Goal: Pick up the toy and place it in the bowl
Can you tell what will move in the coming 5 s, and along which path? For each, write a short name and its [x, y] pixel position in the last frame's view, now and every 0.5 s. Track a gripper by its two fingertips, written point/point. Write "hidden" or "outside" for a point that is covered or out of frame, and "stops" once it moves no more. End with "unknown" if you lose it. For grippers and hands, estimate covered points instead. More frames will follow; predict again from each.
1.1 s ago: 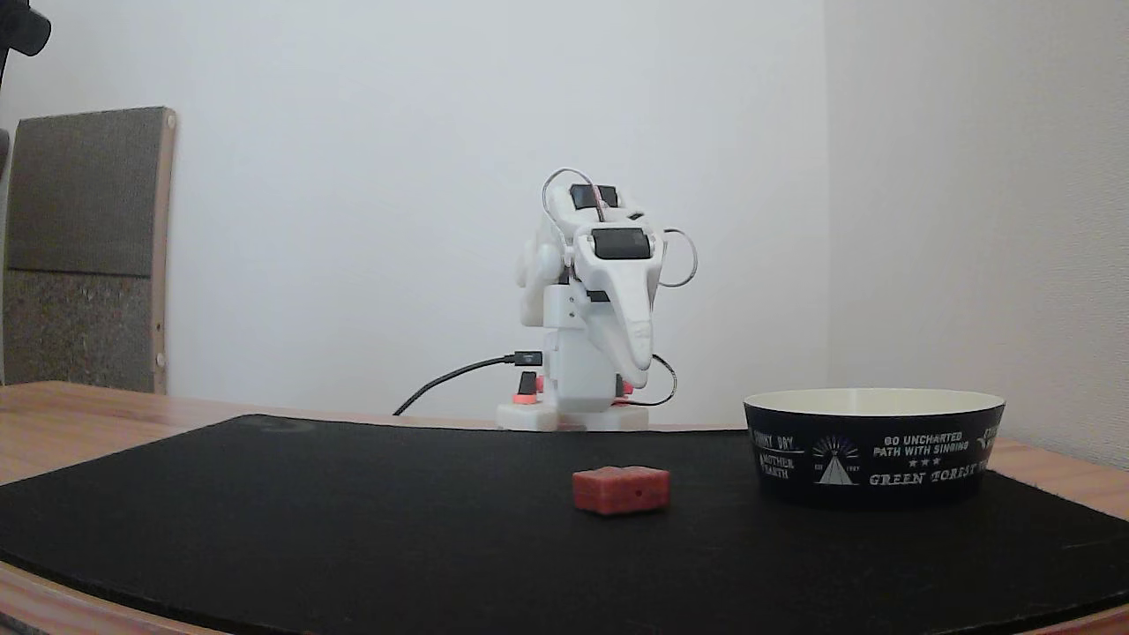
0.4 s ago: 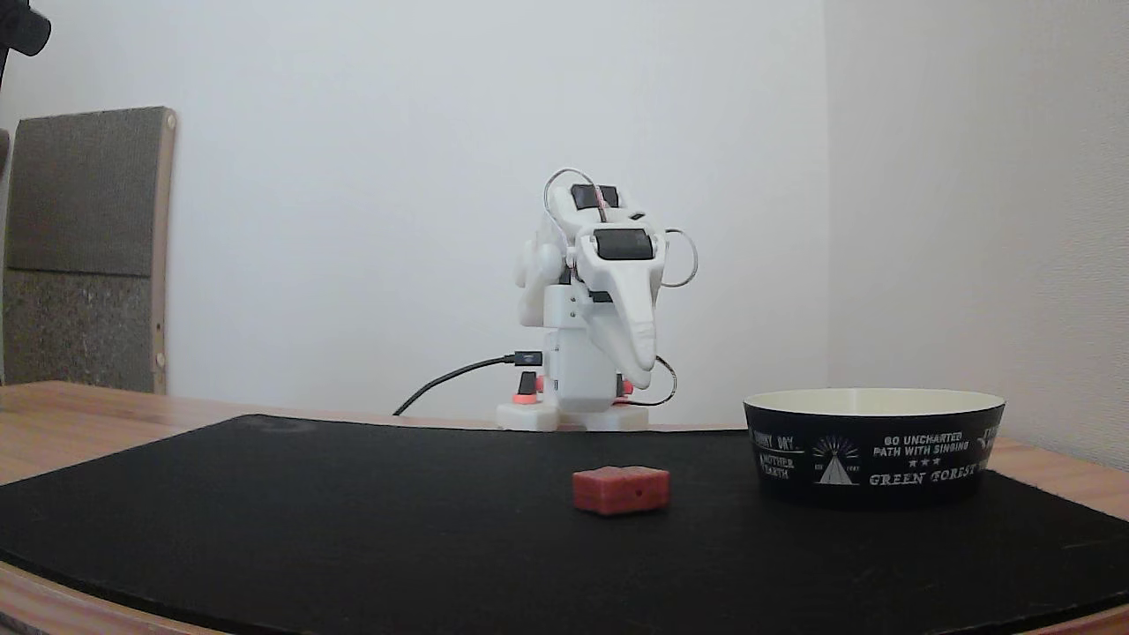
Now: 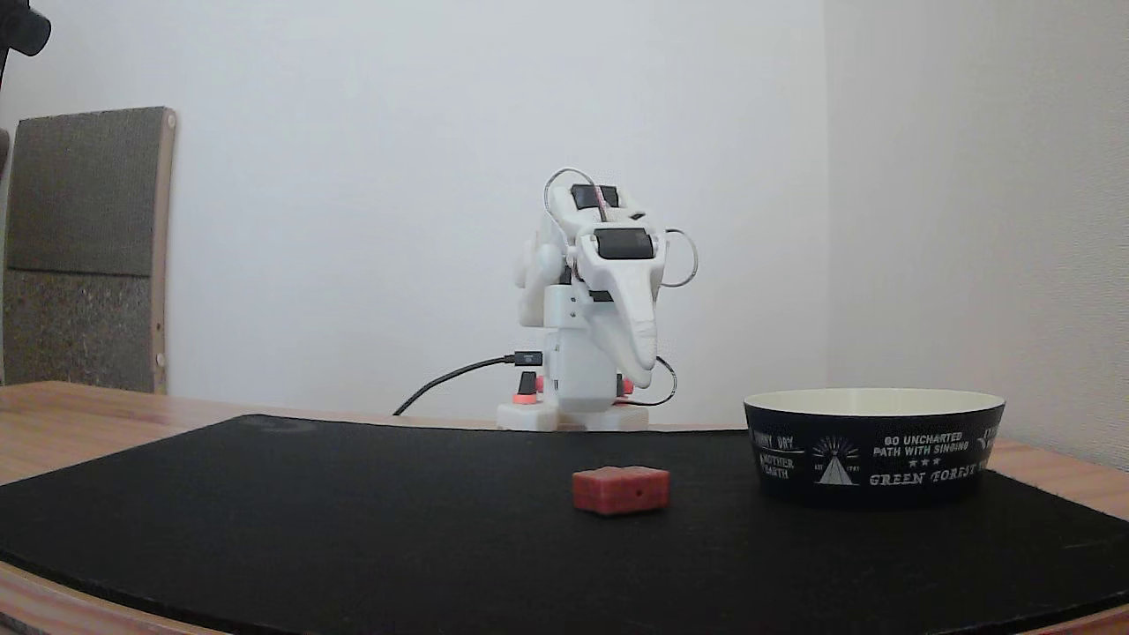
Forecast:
red star-shaped toy: [621, 490] [621, 490] [621, 490] [621, 490] [621, 490] [621, 490] [623, 492] [630, 376] [808, 339] hidden hidden
white robot gripper: [644, 386]/[647, 367] [644, 385]/[654, 323] [617, 365]/[624, 222] [594, 413]/[643, 326] [570, 461]/[661, 430] [584, 496]/[707, 494] [603, 496]/[649, 517] [607, 386]/[654, 390] [787, 353]/[843, 353] [790, 284]/[894, 206] [621, 322]/[629, 302]

